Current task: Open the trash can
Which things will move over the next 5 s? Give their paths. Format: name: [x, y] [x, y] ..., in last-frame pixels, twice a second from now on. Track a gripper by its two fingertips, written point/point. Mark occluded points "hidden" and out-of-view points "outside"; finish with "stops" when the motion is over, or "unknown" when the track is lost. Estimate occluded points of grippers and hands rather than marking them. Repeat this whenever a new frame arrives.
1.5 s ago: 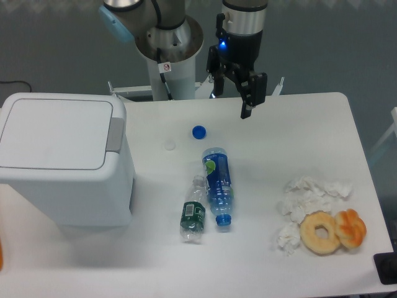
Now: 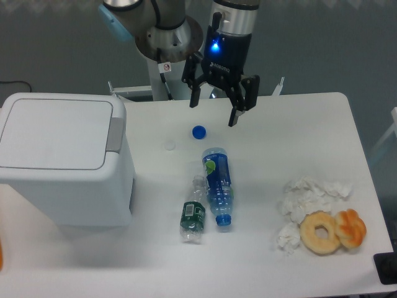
white trash can lid: [55, 133] [55, 133] [55, 133] [55, 133] [55, 133] [55, 133] [55, 133] [55, 133] [55, 133] [55, 133] [39, 124]
gripper: [231, 124]/[195, 107] [206, 126]/[163, 110] [181, 138]/[135, 123] [170, 146]/[126, 130] [166, 149]/[122, 133] [163, 152]/[121, 136] [161, 154]/[119, 138] [161, 156]/[119, 140] stops

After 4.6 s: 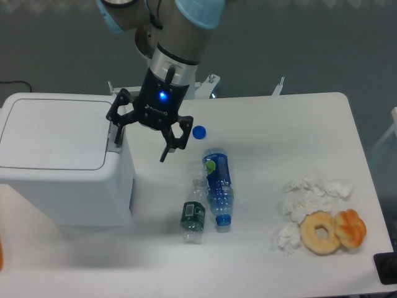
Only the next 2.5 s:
white trash can lid: [55, 133] [37, 123] [20, 113] [8, 111] [6, 117] [6, 117]
gripper: [161, 158]/[120, 142] [162, 158]/[120, 142] [162, 158]/[120, 142] [162, 159]/[120, 143] [164, 155]/[121, 139] [197, 154]/[151, 141]

